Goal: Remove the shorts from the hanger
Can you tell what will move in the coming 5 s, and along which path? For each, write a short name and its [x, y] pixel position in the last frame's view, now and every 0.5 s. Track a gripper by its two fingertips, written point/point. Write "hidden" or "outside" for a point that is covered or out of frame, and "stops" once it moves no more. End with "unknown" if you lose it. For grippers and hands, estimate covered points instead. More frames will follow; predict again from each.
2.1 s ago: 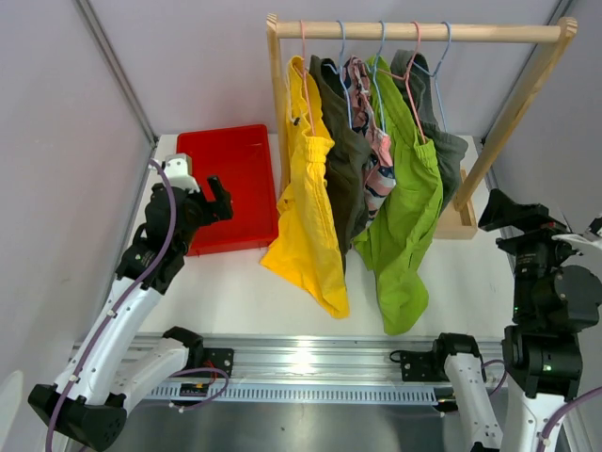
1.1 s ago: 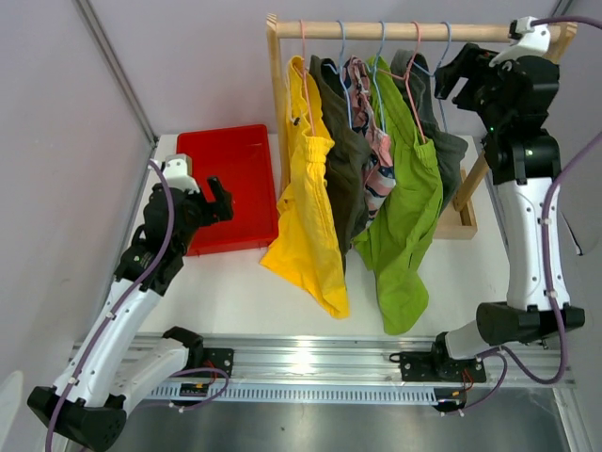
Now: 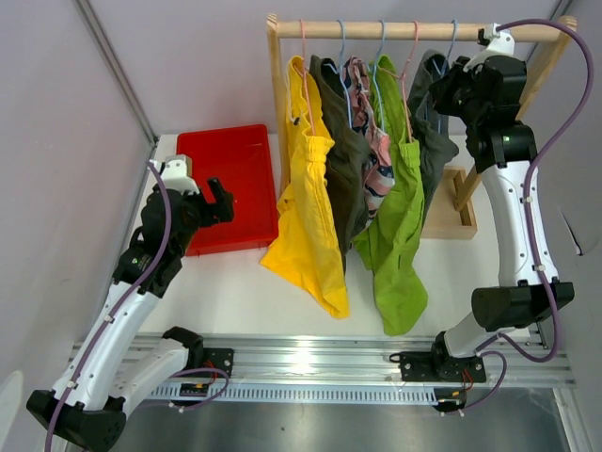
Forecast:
grey shorts: [426, 146] [449, 160] [459, 189] [456, 211] [461, 219] [463, 220] [465, 221] [464, 229] [450, 243] [432, 254] [422, 258]
lime green shorts: [392, 200] [396, 207] [396, 215] [386, 213] [386, 211] stops
yellow shorts: [305, 193] [305, 195] [314, 179] stops
blue wire hanger: [442, 81] [468, 102] [505, 122] [508, 150] [511, 166] [510, 174] [508, 183] [498, 193] [491, 202] [499, 195] [521, 177]
pink wire hanger: [401, 85] [407, 98] [426, 92] stops
blue wire hanger: [375, 79] [380, 89] [396, 79] stops
blue wire hanger: [340, 75] [343, 84] [361, 68] stops
pink wire hanger: [303, 79] [305, 87] [332, 60] stops
wooden clothes rack: [414, 127] [421, 133] [446, 140] stops
robot's left gripper: [197, 198]/[231, 195] [222, 179]/[257, 183] [282, 130]/[319, 149] [353, 229]/[377, 265] [418, 281]/[440, 324] [444, 289]/[465, 337] [466, 298]/[482, 329] [457, 309]/[457, 309] [414, 335]/[414, 335] [429, 323]/[429, 323] [417, 283]/[417, 283]
robot's right gripper: [433, 88]/[434, 88] [465, 105]/[466, 105] [498, 125]/[498, 125] [494, 153]/[494, 153] [496, 180]/[496, 181] [492, 184]/[492, 184] [491, 185]/[491, 185] [492, 180]/[492, 180] [490, 176]/[490, 176] [494, 190]/[495, 190] [526, 166]/[527, 167]

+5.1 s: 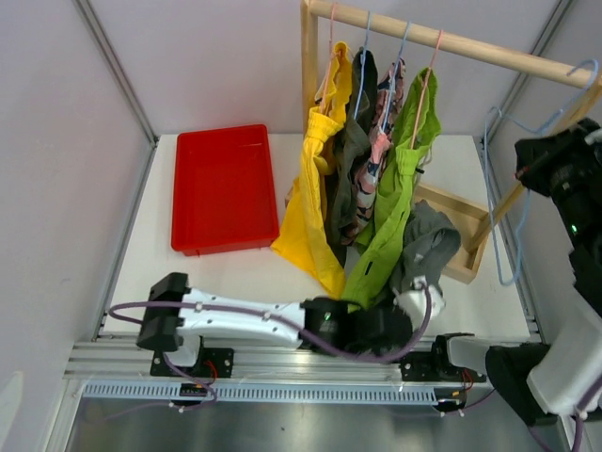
grey shorts: [420, 259] [388, 325] [315, 306] [242, 241] [210, 168] [227, 160] [229, 169] stops
lime green shorts: [388, 205] [382, 207] [381, 202] [382, 202] [378, 207] [378, 207] [378, 207] [378, 207] [379, 207] [384, 205] [399, 200]
blue wire hanger: [527, 171] [505, 134] [502, 138] [500, 143] [497, 141] [496, 139] [492, 139] [492, 135] [493, 130] [495, 128] [498, 132]
pink wire hanger: [425, 91] [425, 91] [422, 94] [420, 96] [420, 96] [420, 96] [420, 96] [419, 95] [418, 95] [425, 93] [451, 91]
robot's left gripper: [404, 318]/[404, 318] [348, 369]/[348, 369] [279, 276]/[279, 276] [194, 167]/[194, 167] [171, 59]/[171, 59] [192, 113]/[228, 112] [186, 159]/[226, 160] [204, 199]/[239, 201] [204, 198]/[239, 200] [239, 196]/[272, 209] [353, 206]/[379, 241]
robot's right gripper: [522, 140]/[522, 140] [507, 108]/[508, 108] [504, 132]/[504, 132] [481, 149]/[518, 171] [480, 162]/[517, 183] [497, 170]/[537, 191] [465, 102]/[498, 119] [395, 106]/[427, 118] [396, 108]/[400, 109] [404, 110]/[404, 110] [433, 105]/[433, 105]

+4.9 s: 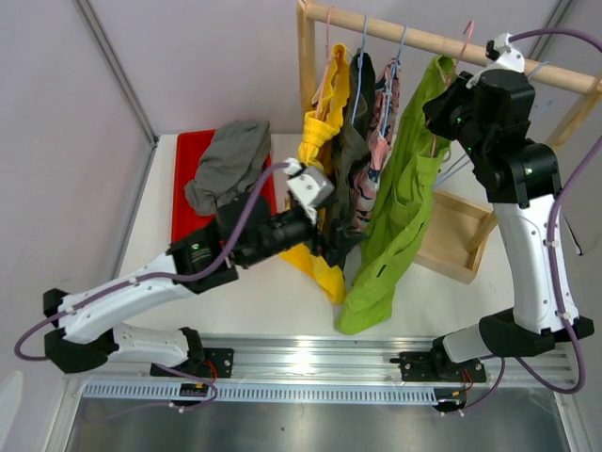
lime green shorts: [397, 200] [412, 200] [418, 202] [413, 215] [396, 231] [386, 232] [378, 236] [344, 272] [281, 284] [208, 225] [195, 166]
pink shark-print shorts: [372, 164] [372, 164] [372, 164] [372, 164] [370, 164] [367, 165] [365, 166] [363, 166] [360, 168] [358, 175] [359, 175]
blue wire hanger: [497, 130] [510, 146] [511, 149] [509, 149] [507, 149] [508, 149] [510, 149] [510, 149] [508, 147] [501, 140] [521, 146]
pink wire hanger: [449, 90] [472, 94] [479, 104] [477, 127] [467, 163] [465, 191] [467, 208] [483, 151] [486, 115] [478, 136] [481, 133]
robot's left gripper: [338, 200]/[365, 234] [416, 235]/[435, 276] [442, 253]/[444, 256] [407, 307]/[407, 307] [397, 307]/[397, 307] [408, 202]/[408, 202] [409, 164]/[409, 164] [355, 284]/[355, 284] [243, 212]/[243, 212] [175, 132]/[175, 132] [167, 42]/[167, 42]
robot's right gripper: [429, 105]/[429, 106] [447, 108]/[448, 108] [456, 115]/[457, 115] [459, 124]/[459, 124] [464, 144]/[464, 144] [468, 169]/[469, 170] [445, 197]/[445, 197] [470, 119]/[471, 119] [471, 101]/[471, 101] [457, 129]/[464, 134] [441, 143]/[470, 163]

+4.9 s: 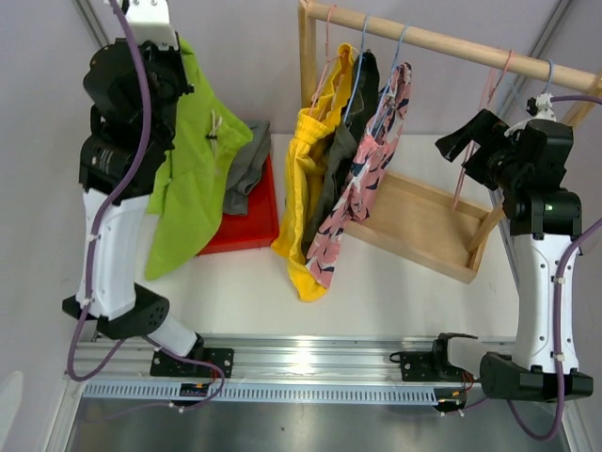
lime green shorts: [193, 162] [211, 199] stops
pink shark-print shorts: [359, 175] [359, 175] [359, 175] [359, 175] [360, 172] [371, 162] [381, 165] [386, 168] [391, 171] [378, 197] [379, 214]
blue wire hanger: [522, 146] [510, 143] [519, 145] [527, 146] [524, 146] [526, 146] [515, 143] [512, 141] [509, 139] [503, 135] [508, 139]
pink wire hanger: [482, 132] [480, 139] [475, 135] [489, 136] [480, 135] [487, 135] [475, 133] [475, 130] [468, 125] [468, 126] [482, 132]
blue wire hanger: [388, 81] [388, 81] [388, 81] [389, 79] [383, 74] [399, 60] [421, 67] [431, 74] [433, 80] [417, 122] [433, 158]
robot's left gripper: [168, 47]/[168, 47] [180, 105]/[217, 104] [180, 170]/[218, 166] [196, 212]/[232, 213] [198, 210]/[234, 211] [245, 170]/[282, 189] [365, 196]/[391, 231] [391, 209]/[408, 230] [389, 232]/[389, 232] [366, 301]/[366, 301] [382, 206]/[382, 206]
robot's right gripper: [440, 142]/[468, 162] [457, 134]/[489, 147] [394, 97]/[417, 109] [367, 88]/[388, 98] [370, 90]/[370, 90] [389, 78]/[389, 79] [408, 86]/[408, 86] [415, 92]/[415, 92] [417, 94]/[417, 94] [416, 106]/[416, 106] [439, 143]/[439, 143]

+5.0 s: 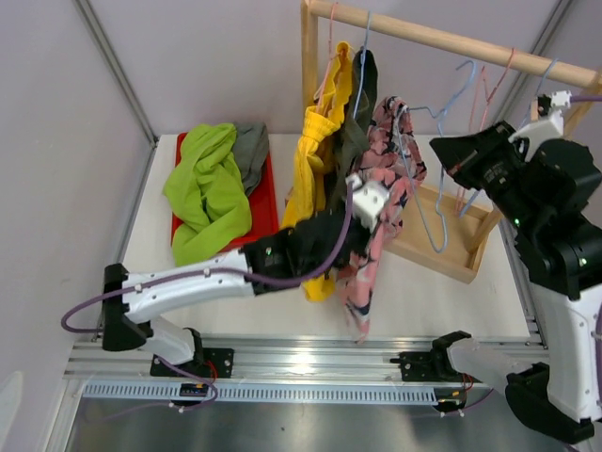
pink shark-print shorts: [379, 212] [355, 241] [312, 264] [260, 225] [209, 171] [209, 161] [226, 166] [241, 196] [240, 205] stops
dark olive shorts: [344, 162] [345, 155] [345, 144] [334, 153] [327, 160] stops
yellow shorts: [312, 175] [315, 171] [319, 165] [312, 166] [307, 168] [305, 168] [308, 168] stops
blue wire hanger: [508, 138] [514, 140] [521, 141] [524, 144] [531, 146] [524, 146] [518, 146] [521, 146] [519, 146] [516, 145] [507, 143]
pink wire hanger: [482, 132] [484, 132] [486, 128] [487, 135] [493, 137] [483, 137] [487, 137] [498, 139] [515, 142] [495, 134] [489, 139]
blue wire hanger: [431, 158] [451, 141] [451, 118] [455, 127] [455, 125] [458, 128] [457, 129] [444, 120] [426, 103] [424, 118] [443, 127]
blue wire hanger: [361, 67] [362, 65] [362, 62] [351, 76] [346, 83] stops
robot's left gripper: [381, 218]/[381, 218] [356, 254]/[356, 254] [257, 225]/[257, 225] [200, 132]/[200, 132] [147, 37]/[147, 37] [108, 7]/[108, 7] [202, 29]/[204, 28] [206, 86]/[240, 84] [178, 136]/[218, 136] [197, 169]/[234, 171] [201, 174]/[237, 176]
robot's right gripper: [436, 140]/[436, 140] [457, 90]/[457, 90] [445, 107]/[445, 107] [450, 126]/[453, 128] [428, 149]/[453, 165] [420, 161]/[444, 176] [417, 166]/[440, 180] [389, 135]/[413, 140] [337, 93]/[362, 99] [395, 146]/[427, 155] [446, 167]/[485, 183]

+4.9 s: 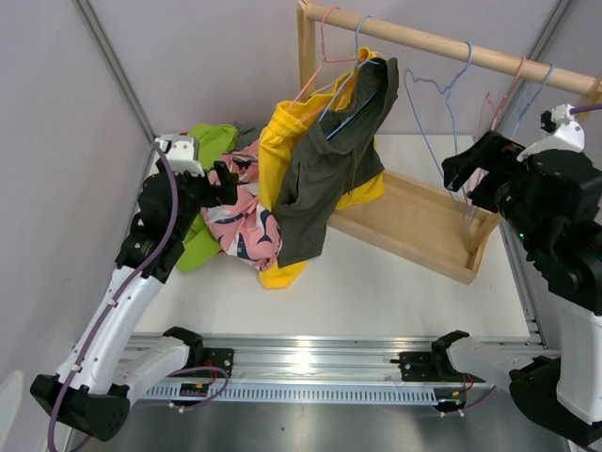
dark olive shorts: [329, 160] [329, 160] [329, 160] [329, 160] [329, 160] [339, 155] [356, 153] [370, 155] [364, 189] [330, 201] [335, 192]
pink wire hanger: [491, 139] [485, 138] [479, 135] [481, 137] [483, 137] [485, 138] [485, 138] [488, 138] [486, 138] [479, 135] [478, 135]
blue wire hanger: [442, 127] [445, 126] [430, 119] [431, 114] [431, 116] [440, 123] [444, 126] [444, 126] [434, 121] stops
blue wire hanger: [349, 83] [349, 83] [349, 83] [348, 83] [347, 83] [355, 75] [369, 76] [384, 87] [374, 117] [370, 121] [395, 135]
robot's left gripper: [200, 172]/[236, 174] [201, 174]/[237, 176] [201, 175]/[237, 177] [203, 174]/[239, 177] [203, 174]/[239, 177] [217, 171]/[253, 179] [298, 168]/[327, 196] [345, 188]/[361, 206] [340, 215]/[340, 215] [310, 268]/[310, 268] [323, 200]/[323, 200]
robot's right gripper: [445, 160]/[482, 176] [453, 124]/[484, 138] [367, 72]/[392, 81] [318, 86]/[341, 93] [313, 89]/[327, 93] [331, 94]/[331, 94] [346, 95]/[346, 95] [359, 107]/[359, 107] [350, 125]/[350, 125] [372, 108]/[372, 108] [385, 120]/[385, 120]

